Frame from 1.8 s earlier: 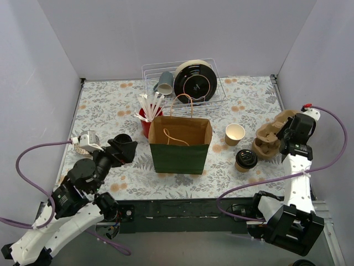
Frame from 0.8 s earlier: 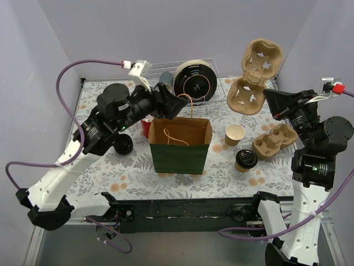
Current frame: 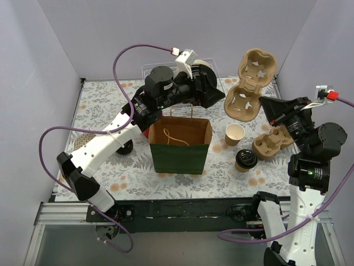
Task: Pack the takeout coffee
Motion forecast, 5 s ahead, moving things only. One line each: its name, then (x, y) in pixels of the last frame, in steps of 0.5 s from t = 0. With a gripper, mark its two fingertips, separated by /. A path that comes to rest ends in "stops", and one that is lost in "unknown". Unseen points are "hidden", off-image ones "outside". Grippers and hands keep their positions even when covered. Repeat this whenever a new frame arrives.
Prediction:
brown pulp cup carrier: (250, 85) (249, 87) (246, 90) (242, 90) (232, 88) (221, 92) (222, 100) (223, 104) (219, 109) (216, 114) (210, 116)
robot's left gripper: (210, 89)/(224, 94) (216, 85)/(227, 90) (224, 95)/(230, 97) (228, 99)/(229, 100) (215, 95)/(216, 95) (204, 101)/(205, 102) (206, 107)/(207, 107) (208, 110)/(209, 110) (207, 113)/(207, 113) (199, 102)/(211, 108) (148, 105)/(168, 106)
robot's right gripper: (262, 96)/(262, 95) (260, 98)/(261, 98) (258, 99)/(258, 99) (255, 100)/(257, 100) (248, 92)/(262, 84) (229, 111)/(242, 93) (221, 115)/(231, 97) (214, 112)/(223, 97) (214, 109)/(218, 103) (216, 111)/(216, 111) (213, 110)/(213, 110)

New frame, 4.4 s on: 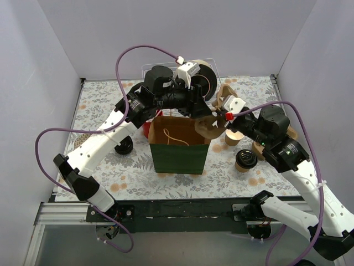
brown pulp cup carrier: (217, 112) (212, 117) (204, 110) (198, 100) (197, 109) (197, 116) (196, 117) (197, 119) (197, 119) (196, 119) (194, 120)
green paper bag: (180, 145) (180, 145) (180, 145) (186, 147) (188, 147) (188, 147) (188, 147) (186, 146) stops
robot's left gripper: (204, 108)/(212, 112) (159, 98)/(178, 101) (147, 118)/(164, 118) (159, 130)/(163, 129) (153, 135)/(161, 131) (156, 135)/(170, 129) (155, 137)/(169, 132) (151, 137)/(166, 131) (153, 130)/(168, 123) (152, 125)/(168, 117) (151, 130)/(165, 124)
robot's right gripper: (217, 109)/(217, 109) (215, 111)/(215, 111) (209, 101)/(210, 100) (200, 87)/(201, 87) (200, 105)/(201, 106) (201, 111)/(203, 112) (201, 114)/(203, 115) (203, 117)/(205, 119) (203, 118)/(205, 119) stops

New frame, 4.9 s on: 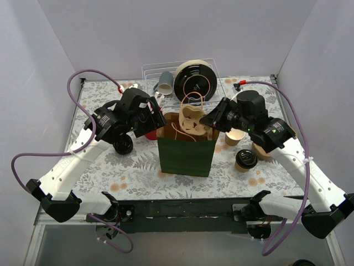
brown pulp cup carrier: (194, 120) (194, 120) (194, 120) (187, 127) (185, 133) (185, 140) hidden hidden (184, 145) (186, 159) (179, 159)
green paper bag: (188, 144) (187, 143) (186, 138) (188, 142) (188, 144) (190, 146) (190, 146) (190, 146) (189, 142) (187, 154) (179, 164)
robot's left gripper: (152, 129)/(166, 122) (156, 136)/(160, 134) (160, 135)/(161, 135) (164, 140)/(165, 139) (162, 142)/(163, 142) (160, 142)/(164, 139) (155, 146)/(164, 140) (152, 143)/(166, 136) (166, 132)/(167, 132) (164, 139)/(164, 139) (158, 144)/(159, 144)
robot's right gripper: (201, 120)/(203, 121) (201, 120)/(203, 121) (201, 120)/(203, 121) (191, 127)/(193, 127) (195, 127)/(197, 127) (190, 137)/(193, 137) (186, 139)/(193, 139) (182, 139)/(189, 138) (188, 117)/(197, 116) (211, 142)/(222, 140) (208, 155)/(217, 151)

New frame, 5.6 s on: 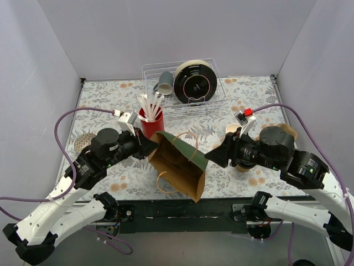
brown pulp cup carrier: (178, 157) (187, 159) (189, 165) (189, 167) hidden hidden hidden hidden hidden (187, 160) (189, 157)
green paper bag: (179, 165) (189, 153) (190, 158) (190, 158) (192, 158) (193, 158) (193, 158) (192, 159) (189, 159) (186, 160) (186, 159)
robot's left gripper: (158, 143)/(159, 144) (163, 141)/(164, 140) (164, 147)/(165, 147) (161, 144)/(169, 142) (166, 144)/(166, 144) (166, 144)/(167, 144) (166, 145)/(168, 144) (166, 139)/(167, 139) (161, 134)/(161, 134) stops
robot's right gripper: (204, 154)/(211, 150) (186, 128)/(186, 128) (186, 141)/(186, 141) (187, 148)/(187, 148) (184, 150)/(184, 150) (186, 159)/(186, 159) (186, 163)/(186, 163) (178, 143)/(179, 137) (196, 120)/(210, 113) (207, 160)/(217, 153) (204, 142)/(217, 138)

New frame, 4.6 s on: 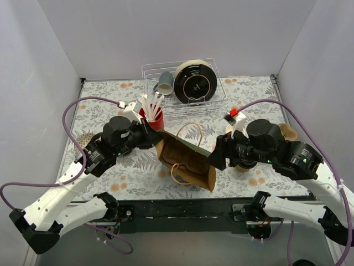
brown pulp cup carrier: (187, 160) (189, 158) (185, 164) (175, 168) (176, 167) (178, 165) (178, 165) (178, 165) (179, 166) (182, 167) hidden
green paper bag: (186, 160) (186, 158) (182, 158) (172, 163) (174, 159) (177, 158) (177, 158) (177, 158) (176, 158) (179, 160) (182, 157)
coffee cup with black lid: (246, 160) (246, 160) (246, 160) (246, 160) (246, 160) (246, 160) (245, 160) (245, 160) (244, 160) (240, 149) (228, 109)
robot's left gripper: (162, 135)/(163, 135) (163, 136)/(164, 135) (159, 141)/(159, 140) (154, 138)/(155, 138) (159, 132)/(160, 131) (159, 132)/(159, 132) (158, 132)/(159, 132) (158, 132)/(159, 132) (158, 132)/(159, 131) (157, 137)/(158, 136) (154, 135)/(162, 131)
robot's right gripper: (205, 160)/(215, 154) (206, 126)/(219, 123) (234, 129)/(251, 131) (237, 155)/(256, 161) (239, 151)/(257, 159) (241, 151)/(257, 160) (240, 151)/(256, 160) (241, 152)/(255, 159) (239, 153)/(255, 158) (235, 146)/(251, 145) (229, 109)/(244, 100)

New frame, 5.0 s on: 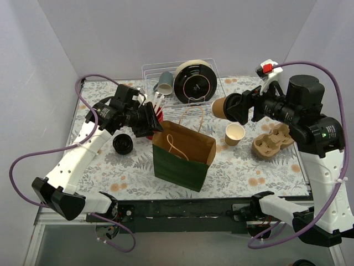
brown pulp cup carrier: hidden hidden (182, 165) (180, 155) (177, 149) (176, 155) (178, 151) (182, 151) (184, 155) hidden hidden
green paper bag: (183, 156) (182, 157) (182, 155) (182, 147) (180, 145) (180, 151) (182, 149) (184, 151) (186, 157) (186, 160) (186, 161)
coffee cup with black lid: (227, 108) (207, 115) (189, 124) (184, 133) (191, 138) (197, 146) (195, 145) (195, 145) hidden hidden hidden
robot's left gripper: (154, 134)/(163, 130) (149, 136)/(162, 132) (154, 139)/(158, 138) (156, 128)/(157, 128) (156, 137)/(156, 137) (152, 148)/(153, 148) (154, 144)/(155, 144) (160, 144)/(161, 145) (162, 155)/(162, 155) (160, 157)/(160, 157) (157, 156)/(158, 156)
robot's right gripper: (228, 108)/(243, 99) (219, 112)/(229, 101) (189, 128)/(196, 114) (187, 140)/(195, 123) (199, 140)/(207, 123) (200, 151)/(208, 134) (193, 151)/(200, 133) (196, 157)/(203, 137) (202, 170)/(207, 151) (201, 179)/(204, 160) (196, 172)/(199, 154)

